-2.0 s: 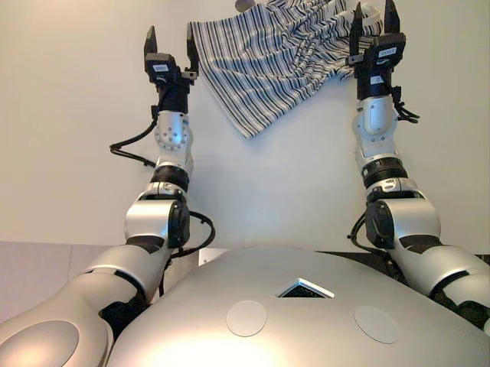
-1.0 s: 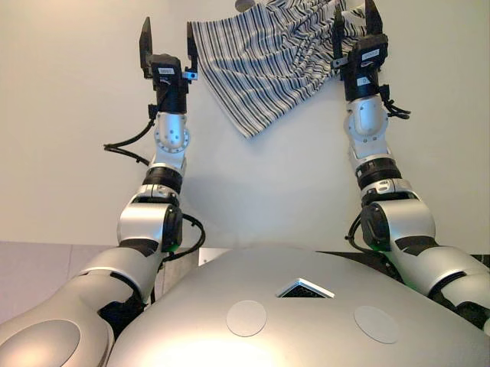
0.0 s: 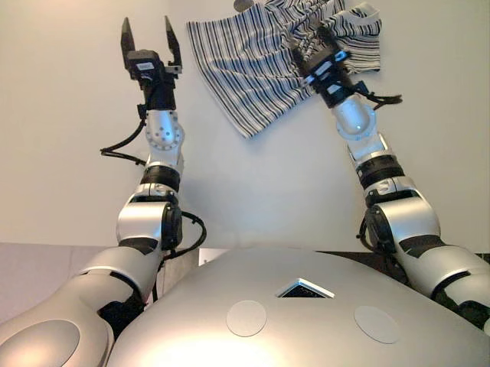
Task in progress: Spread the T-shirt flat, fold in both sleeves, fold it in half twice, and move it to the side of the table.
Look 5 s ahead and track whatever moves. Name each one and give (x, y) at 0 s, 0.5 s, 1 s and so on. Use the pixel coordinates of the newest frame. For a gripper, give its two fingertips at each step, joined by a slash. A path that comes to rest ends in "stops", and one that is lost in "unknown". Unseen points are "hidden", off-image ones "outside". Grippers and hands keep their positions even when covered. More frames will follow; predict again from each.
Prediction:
striped T-shirt: (282, 57) (296, 66) (310, 75) (332, 90) (344, 98) (348, 102) (348, 102) (348, 102) (348, 102) (334, 105) (312, 111)
left gripper: (126, 17)/(166, 15) outside outside outside (274, 8)/(288, 43) (271, 33)/(281, 64) (249, 55)/(261, 83) (198, 1)/(234, 32) (180, 0)/(224, 17) (169, 0)/(224, 4) (167, 0)/(224, 0)
right gripper: (289, 37)/(314, 19) (303, 78)/(317, 58) (316, 118)/(321, 97) (354, 143)/(356, 121) (386, 117)/(399, 84) (403, 49)/(430, 28) (331, 24)/(347, 5) (302, 40)/(307, 19) (309, 35)/(315, 17) (262, 73)/(263, 53) (248, 100)/(245, 79)

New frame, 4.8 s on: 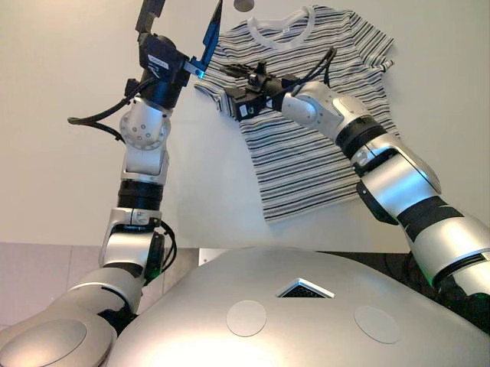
striped T-shirt: (312, 111) (312, 111) (311, 113) (306, 126) (300, 138) (300, 138) (300, 138) (301, 138) (302, 139) stops
left gripper: (167, 0)/(224, 0) outside outside outside (187, 68)/(190, 72) (206, 83)/(210, 86) (217, 91)/(220, 94) (225, 87)/(227, 90) (242, 81)/(245, 84) (262, 84)/(267, 90) (223, 49)/(238, 63)
right gripper: (224, 89)/(220, 69) (285, 115)/(284, 93) (333, 136)/(334, 114) (331, 140)/(332, 118) (329, 144)/(330, 122) (326, 146)/(327, 124) (323, 148)/(324, 126) (318, 151)/(319, 130) (313, 156)/(312, 135) (311, 157)/(311, 137) (379, 107)/(394, 93)

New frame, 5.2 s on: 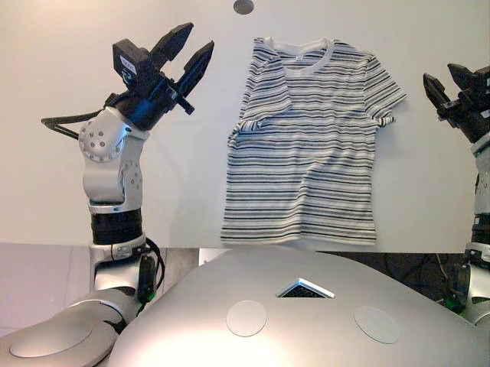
left gripper: (192, 24)/(213, 41) (194, 36)/(215, 54) (199, 44)/(219, 61) (201, 44)/(220, 61) (201, 44)/(220, 60) (201, 44)/(220, 60) (201, 44)/(220, 60) (205, 45)/(224, 62) (211, 48)/(229, 64) (195, 50)/(214, 70) (199, 156)/(202, 175)
right gripper: (425, 73)/(449, 64) (413, 93)/(433, 88) (395, 92)/(409, 90) (385, 95)/(399, 90) (391, 94)/(404, 90) (396, 89)/(406, 86) (402, 83)/(407, 81) (378, 75)/(384, 72) (349, 77)/(357, 72) (355, 119)/(362, 107) (400, 188)/(404, 172)

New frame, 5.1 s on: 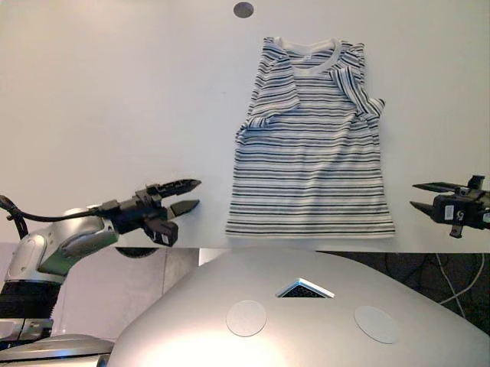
striped T-shirt: (309, 142) (309, 142) (309, 142) (310, 142) (311, 143) (311, 143) (311, 144) (305, 142) (295, 140) (290, 123) (290, 102)
left gripper: (201, 182)/(200, 200) (228, 216)/(219, 230) (239, 218)/(227, 234) (240, 215)/(233, 227) (238, 218)/(234, 222) (238, 214)/(234, 218) (238, 210)/(234, 214) (227, 198)/(223, 202) (208, 180)/(204, 186) (199, 123)/(197, 130) (188, 51)/(193, 60)
right gripper: (410, 202)/(413, 186) (393, 218)/(391, 197) (381, 217)/(378, 196) (382, 221)/(378, 200) (399, 229)/(394, 211) (389, 229)/(385, 217) (379, 229)/(376, 223) (383, 206)/(381, 202) (398, 169)/(394, 164) (386, 110)/(385, 104) (366, 46)/(370, 38)

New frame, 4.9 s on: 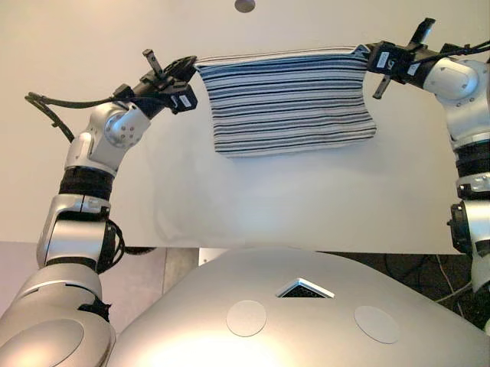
striped T-shirt: (289, 102) (294, 104) (294, 104) (294, 104) (292, 102) (292, 103) (294, 103) (296, 103) (309, 101) (358, 91) (323, 94)
left gripper: (197, 57)/(198, 64) (155, 24)/(175, 44) (194, 18)/(223, 44) (158, 2)/(190, 24) (147, 0)/(182, 9) (138, 0)/(178, 7) (118, 0)/(168, 0) (113, 0)/(162, 0) (115, 0)/(164, 0) (119, 7)/(165, 10) (188, 43)/(208, 63)
right gripper: (363, 51)/(365, 45) (376, 24)/(390, 11) (339, 57)/(344, 41) (367, 59)/(371, 45) (351, 48)/(352, 29) (334, 40)/(334, 23) (359, 74)/(364, 62) (365, 89)/(368, 77) (319, 67)/(322, 49) (374, 90)/(383, 77) (341, 112)/(341, 100)

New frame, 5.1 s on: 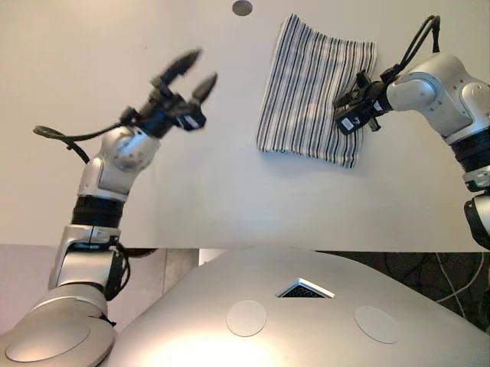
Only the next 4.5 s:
striped T-shirt: (316, 95) (321, 105) (323, 106) (320, 108) (310, 111) (306, 115) (304, 117) (300, 126) (288, 147) (286, 132)
left gripper: (201, 50)/(217, 73) (257, 132)/(251, 148) (264, 130)/(259, 140) (263, 133)/(258, 138) (253, 143)/(250, 147) (251, 150)/(247, 155) (250, 152)/(245, 156) (245, 155)/(241, 160) (229, 151)/(225, 158) (219, 98)/(218, 106)
right gripper: (335, 116)/(333, 105) (343, 122)/(341, 108) (337, 158)/(337, 143) (339, 179)/(341, 162) (342, 179)/(340, 159) (336, 177)/(327, 158) (333, 172)/(328, 162) (334, 169)/(331, 167) (341, 163)/(338, 160) (333, 112)/(332, 108)

